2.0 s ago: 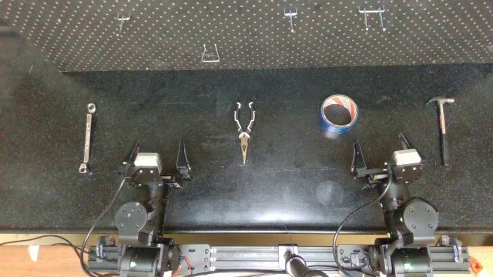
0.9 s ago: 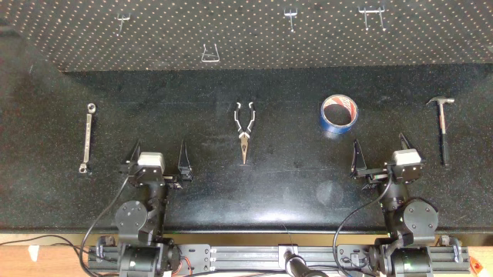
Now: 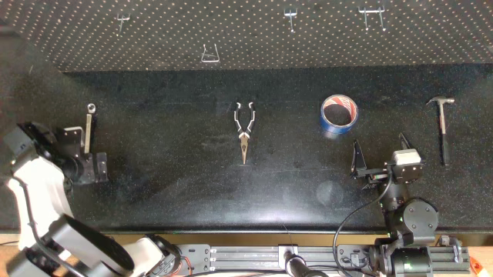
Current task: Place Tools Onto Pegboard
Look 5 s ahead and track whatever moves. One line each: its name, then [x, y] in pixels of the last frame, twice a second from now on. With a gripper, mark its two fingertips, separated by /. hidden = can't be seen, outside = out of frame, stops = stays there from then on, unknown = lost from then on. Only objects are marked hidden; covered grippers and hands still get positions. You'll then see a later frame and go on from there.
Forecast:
silver wrench: [88, 138] [88, 138] [88, 138] [88, 138] [90, 141] [99, 124] [125, 75] [129, 66] [132, 55] [134, 45] [135, 44]
left gripper: [69, 160]/[107, 159] [77, 142]/[107, 142] [81, 129]/[106, 129] [85, 126]/[99, 126] [84, 128]/[92, 128] [93, 111]/[101, 110] [120, 65]/[128, 64] [118, 59]/[135, 59] [114, 53]/[142, 54] [114, 56]/[152, 58] [135, 95]/[174, 104]

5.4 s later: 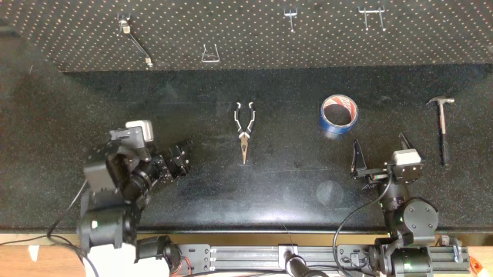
left gripper: [152, 127]/[192, 140] [183, 150]/[220, 154] [202, 131]/[236, 136] [219, 128]/[253, 132] [231, 144]/[265, 143] [232, 130]/[266, 127] [232, 124]/[266, 120] stops

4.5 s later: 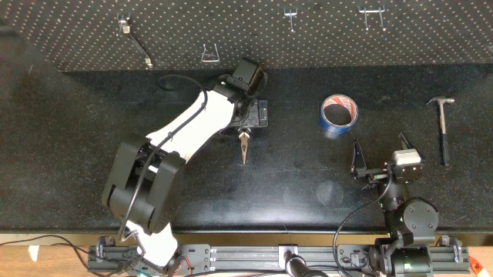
black and white pliers: [244, 130] [244, 130] [244, 130] [244, 131] [244, 131] [240, 127] [217, 105] [199, 67] [197, 50] [200, 46] [198, 45]
left gripper: [231, 123]/[263, 122] [231, 122]/[263, 121] [232, 122]/[259, 120] [234, 121]/[255, 120] [234, 121]/[253, 119] [229, 116]/[249, 114] [205, 92]/[226, 89] [187, 51]/[210, 50] [184, 31]/[211, 29] [187, 26]/[214, 25] [184, 24]/[211, 23]

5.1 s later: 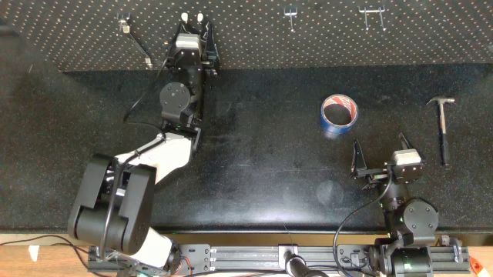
black and white pliers: [197, 45] [203, 47] [210, 51] [216, 55] [216, 55] [216, 55] [214, 54] [211, 54] stops
left gripper: [183, 23]/[210, 22] [188, 29]/[216, 28] [185, 31]/[220, 33] [174, 48]/[217, 49] [138, 122]/[181, 110] [125, 148]/[168, 136] [128, 145]/[171, 137] [132, 144]/[175, 137] [136, 143]/[178, 138] stops
right gripper: [356, 139]/[401, 133] [356, 139]/[401, 133] [356, 139]/[401, 133] [356, 139]/[401, 133] [356, 139]/[401, 133] [356, 139]/[401, 133] [348, 134]/[391, 129] [335, 126]/[375, 121] [322, 117]/[360, 114] [318, 124]/[350, 118] [313, 125]/[340, 116]

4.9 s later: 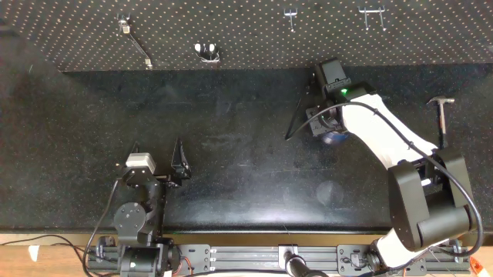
blue tape roll: [337, 122] [317, 83] [296, 45] [287, 29] stops
right gripper: [317, 132]/[344, 124] [297, 94]/[323, 85] [277, 55]/[302, 47] [269, 39]/[294, 31] [268, 40]/[297, 31] [262, 54]/[310, 38] [317, 129]/[354, 121] [426, 145]/[463, 147] [424, 144]/[459, 144] [423, 143]/[456, 140] [423, 142]/[453, 138]

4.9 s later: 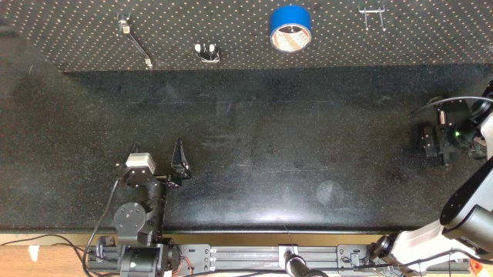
claw hammer with black grip: [443, 129] [443, 129] [443, 129] [443, 129] [443, 128] [421, 81] [389, 53] [376, 48] [373, 40] [370, 32] [370, 32]
right gripper: [421, 142]/[453, 138] [427, 145]/[452, 140] [429, 146]/[452, 141] [429, 145]/[452, 140] [437, 144]/[451, 141] [417, 107]/[426, 106] [386, 81]/[394, 80] [369, 89]/[386, 84] [357, 105]/[389, 93] [350, 121]/[394, 108] [357, 137]/[402, 131]

